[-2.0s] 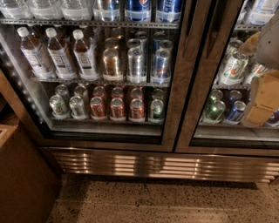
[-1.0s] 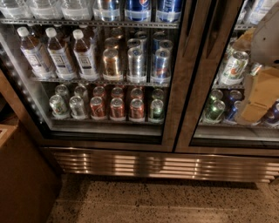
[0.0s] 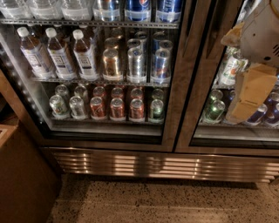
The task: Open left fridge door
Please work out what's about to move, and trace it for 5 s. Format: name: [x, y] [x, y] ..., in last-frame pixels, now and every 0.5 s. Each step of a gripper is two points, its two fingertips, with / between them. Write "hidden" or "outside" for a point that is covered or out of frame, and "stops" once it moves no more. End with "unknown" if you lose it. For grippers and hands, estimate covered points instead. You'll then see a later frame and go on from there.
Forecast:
robot gripper: [222, 41]/[227, 119] [233, 46]/[241, 120] [237, 49]/[251, 121] [231, 42]/[244, 114] [229, 39]/[243, 108] [227, 40]/[246, 108] [226, 41]/[250, 107] [224, 41]/[251, 107] [220, 39]/[246, 105] [216, 36]/[242, 103] [216, 35]/[238, 101]

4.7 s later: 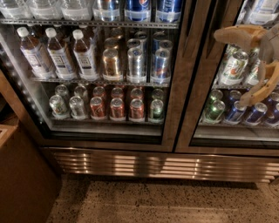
robot gripper: [214, 35]/[240, 102] [217, 34]/[237, 101] [219, 33]/[233, 100] [215, 28]/[228, 96] [211, 23]/[222, 92] [209, 25]/[220, 93] [201, 31]/[215, 97] [204, 31]/[209, 95] [198, 25]/[201, 88] [192, 20]/[196, 82] [198, 23]/[200, 84]

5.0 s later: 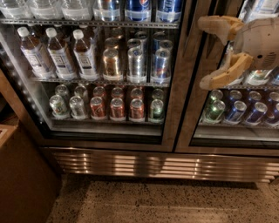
steel-framed glass fridge door: [101, 71] [108, 71] [115, 71] [120, 71] stops
robot gripper: [198, 23]/[200, 84] [203, 24]/[201, 84] [208, 25]/[201, 83] [212, 26]/[202, 82] [213, 26]/[202, 80] [214, 27]/[204, 73] [213, 30]/[207, 56] [213, 31]/[210, 44] [213, 32]/[210, 44] [213, 33]/[210, 44] [213, 34]/[211, 44]

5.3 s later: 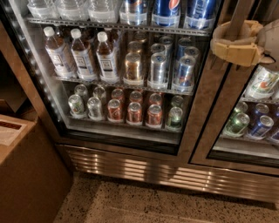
robot gripper: [214, 35]/[211, 44] [210, 42]/[208, 48] [209, 40]/[207, 46] [206, 38]/[206, 44] [204, 38]/[204, 44] [202, 38]/[203, 44] [203, 38]/[203, 44] [205, 39]/[205, 43] [208, 39]/[206, 43] [206, 39]/[205, 43] [204, 37]/[202, 53]

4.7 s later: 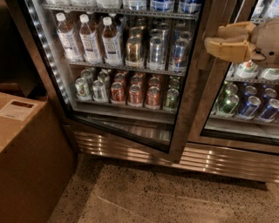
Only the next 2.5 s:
steel-framed glass fridge door: [121, 69] [121, 69] [121, 68] [122, 66] [119, 71] [115, 79]
robot gripper: [206, 39]/[205, 44] [204, 36]/[201, 58] [211, 30]/[204, 66] [223, 24]/[211, 71] [230, 23]/[215, 73] [235, 26]/[217, 74]

